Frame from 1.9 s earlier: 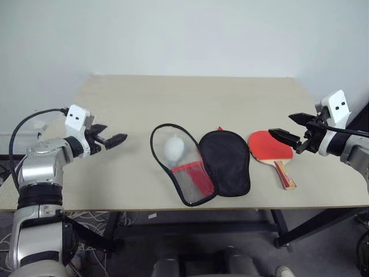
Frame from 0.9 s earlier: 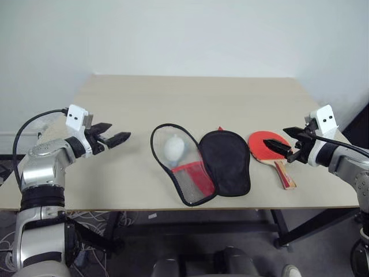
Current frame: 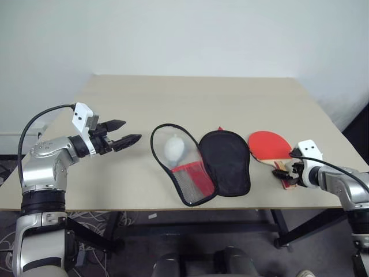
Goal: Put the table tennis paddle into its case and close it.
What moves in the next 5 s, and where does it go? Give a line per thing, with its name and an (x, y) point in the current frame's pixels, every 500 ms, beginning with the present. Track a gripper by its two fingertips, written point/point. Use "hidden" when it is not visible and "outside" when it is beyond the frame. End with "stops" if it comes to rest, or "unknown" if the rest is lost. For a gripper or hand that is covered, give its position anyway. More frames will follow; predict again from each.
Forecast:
red table tennis paddle: (273, 155) (271, 154) (254, 132) (233, 149) (226, 156) (227, 156) stops
red and black paddle case: (201, 164) (201, 164) (198, 165) (199, 165) (201, 164) (201, 163) (201, 163) (212, 158) (222, 159) (227, 160) (228, 161)
left gripper: (142, 135)/(126, 122) (144, 137)/(129, 123) (145, 140)/(130, 127) (145, 142)/(130, 129) (145, 143)/(130, 130) (145, 145)/(130, 132) (148, 157)/(142, 151) (183, 158)/(180, 154) (204, 159)/(200, 156) (214, 174)/(207, 167) (221, 182)/(212, 176)
right gripper: (272, 172)/(288, 165) (274, 168)/(284, 165) (255, 149)/(265, 147) (236, 166)/(245, 163) (228, 172)/(238, 168) (222, 157)/(240, 152) (251, 127)/(272, 115) (258, 123)/(278, 108) (258, 124)/(279, 110) (254, 125)/(274, 113) (249, 126)/(269, 114)

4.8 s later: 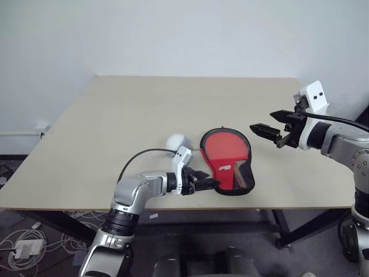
red table tennis paddle: (229, 156) (230, 156) (230, 156) (231, 157) (234, 159) (241, 169) (244, 181) (241, 182) stops
red and black paddle case: (227, 160) (228, 161) (229, 161) (231, 161) (234, 164) (242, 175) (244, 188) (241, 190) stops
white and blue plush zipper charm: (178, 145) (179, 145) (180, 145) (181, 145) (184, 145) (191, 149) (196, 154) stops
left gripper: (220, 182)/(209, 175) (222, 182)/(216, 177) (224, 181)/(221, 178) (225, 181)/(222, 177) (228, 183)/(225, 180) (235, 194)/(232, 191) (236, 209)/(232, 204) (229, 207)/(224, 201) (203, 166)/(193, 157) (188, 142)/(174, 133) (196, 149)/(183, 143)
right gripper: (250, 126)/(269, 114) (247, 127)/(267, 115) (245, 126)/(266, 115) (243, 124)/(264, 113) (241, 122)/(262, 111) (240, 123)/(260, 112) (238, 128)/(258, 116) (237, 128)/(256, 116) (235, 135)/(249, 128) (233, 145)/(240, 142) (229, 157)/(235, 155)

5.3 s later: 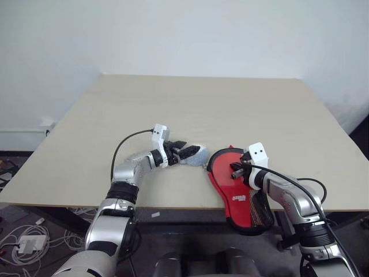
white and blue plush zipper charm: (196, 155) (196, 153) (197, 149) (205, 140) (222, 127) (235, 154) (234, 156) (236, 158) (236, 158) (237, 155) (238, 152)
left gripper: (201, 147)/(187, 143) (201, 149)/(190, 145) (200, 148)/(192, 145) (208, 140)/(201, 137) (225, 128)/(217, 126) (238, 157)/(232, 149) (222, 148)/(214, 130) (193, 136)/(189, 129) (190, 156)/(187, 154) (192, 153)/(189, 151) (195, 151)/(192, 149)
right gripper: (229, 165)/(234, 163) (230, 166)/(234, 164) (229, 168)/(234, 166) (229, 168)/(234, 167) (228, 169)/(232, 167) (228, 171)/(233, 169) (229, 172)/(234, 170) (242, 175)/(251, 167) (242, 160)/(258, 141) (233, 162)/(245, 147) (232, 159)/(240, 148)

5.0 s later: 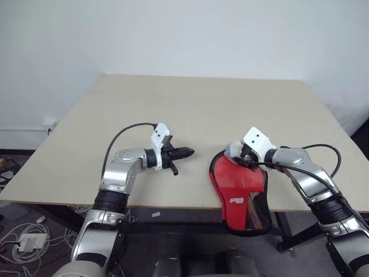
red table tennis paddle: (239, 184) (239, 184) (239, 184) (239, 183) (242, 182) (246, 181) (246, 181) (247, 182) (248, 182) (249, 184) (250, 185)
red and black paddle case: (240, 191) (240, 191) (240, 191) (240, 191) (242, 189) (246, 188) (246, 189) (247, 190) (248, 191) stops
white and blue plush zipper charm: (238, 152) (236, 147) (229, 142) (232, 138) (244, 132) (254, 131) (266, 145) (282, 163) (287, 191) (283, 210) (280, 208)
left gripper: (195, 151)/(192, 149) (222, 159)/(220, 157) (241, 167)/(238, 164) (236, 173)/(233, 170) (234, 174)/(232, 171) (233, 174)/(230, 171) (234, 173)/(231, 170) (235, 172)/(232, 169) (236, 170)/(233, 167) (238, 168)/(235, 166) (244, 172)/(241, 169)
right gripper: (232, 159)/(240, 148) (232, 147)/(238, 141) (226, 142)/(231, 135) (231, 139)/(235, 132) (243, 134)/(246, 127) (252, 136)/(254, 128) (265, 150)/(266, 141) (282, 168)/(282, 159) (291, 194)/(289, 185) (290, 211)/(286, 201) (286, 210)/(282, 199)

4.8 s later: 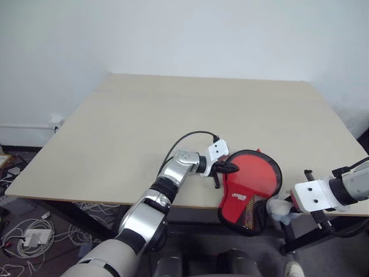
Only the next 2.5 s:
white and blue plush zipper charm: (281, 209) (277, 208) (281, 217) (281, 241) (264, 237) (254, 217)
left gripper: (239, 169)/(236, 166) (250, 177)/(248, 174) (255, 180)/(253, 177) (253, 181)/(251, 177) (244, 171)/(240, 162) (219, 153)/(210, 140)
right gripper: (288, 210)/(284, 200) (283, 209)/(279, 199) (289, 219)/(284, 208) (289, 247)/(284, 234) (271, 241)/(267, 213) (250, 193)/(258, 158)

